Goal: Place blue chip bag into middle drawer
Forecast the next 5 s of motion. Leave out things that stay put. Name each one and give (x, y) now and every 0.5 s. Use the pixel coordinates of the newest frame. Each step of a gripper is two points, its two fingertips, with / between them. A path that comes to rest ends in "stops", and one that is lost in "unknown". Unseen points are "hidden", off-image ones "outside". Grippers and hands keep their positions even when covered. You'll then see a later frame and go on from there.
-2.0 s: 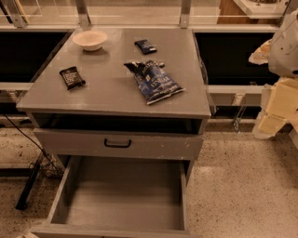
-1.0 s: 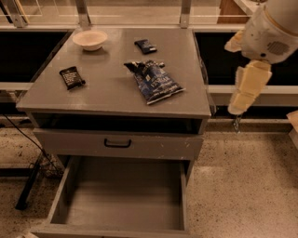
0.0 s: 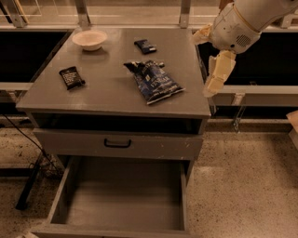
robot gripper with yellow fingers: (208, 95)/(193, 40) (203, 93)/(186, 40) (193, 88)/(179, 38) (184, 84)/(174, 37) (184, 86)/(175, 39) (184, 87)/(176, 40) (185, 87)/(177, 40) (174, 81)/(166, 35) (169, 80)/(160, 34) (168, 83)/(159, 38) (169, 86)/(159, 42)

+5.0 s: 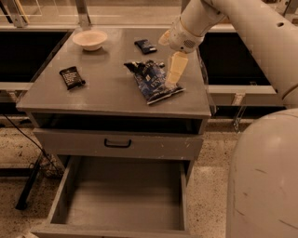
blue chip bag: (154, 81) (154, 81) (154, 81) (154, 82) (154, 84) (155, 88) (155, 88) (155, 86) (154, 83) (153, 78) (154, 76)
robot gripper with yellow fingers: (169, 86)/(159, 42) (165, 89)/(155, 44) (162, 96)/(151, 51) (160, 101)/(148, 59) (155, 99)/(146, 66) (151, 91)/(148, 74) (149, 87)/(148, 78) (149, 86)/(148, 78) (149, 81)/(147, 74) (147, 75)/(145, 67) (149, 75)/(146, 65)

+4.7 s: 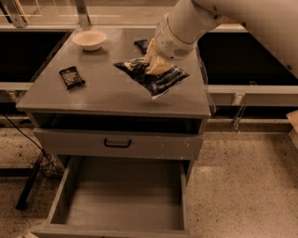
blue chip bag: (153, 76) (154, 77) (158, 83) (159, 89) (152, 99) (145, 114) (142, 125) (138, 133) (132, 147) (126, 163) (124, 172)
robot gripper with yellow fingers: (147, 73)/(145, 64) (149, 76)/(147, 65) (154, 82)/(151, 70) (157, 88)/(153, 75) (150, 99)/(147, 87) (143, 114)/(140, 103) (139, 124)/(136, 114) (136, 133)/(133, 123) (130, 147)/(128, 137) (124, 163)/(122, 154) (122, 172)/(120, 163)

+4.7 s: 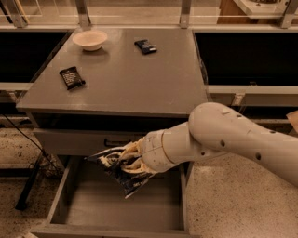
blue chip bag: (124, 168) (125, 174) (126, 179) (126, 184) (125, 188) (123, 191) (125, 192) (128, 191) (136, 186) (137, 191) (137, 196)
robot gripper with yellow fingers: (122, 168)/(120, 159) (122, 174)/(120, 165) (123, 180)/(121, 171) (123, 185)/(121, 176) (121, 189)/(120, 180) (120, 193)/(119, 183) (122, 194)/(120, 184) (125, 193)/(123, 184) (131, 187)/(130, 178) (132, 191)/(131, 182) (132, 195)/(131, 186)

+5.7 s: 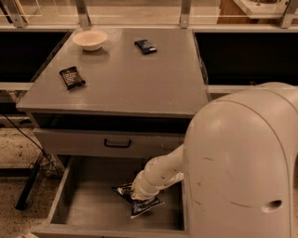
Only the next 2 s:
blue chip bag: (137, 199) (136, 203) (136, 206) stops
robot gripper with yellow fingers: (132, 198)/(132, 189) (131, 202)/(131, 194) (130, 205)/(129, 198) (130, 207)/(130, 196) (130, 209)/(130, 195)

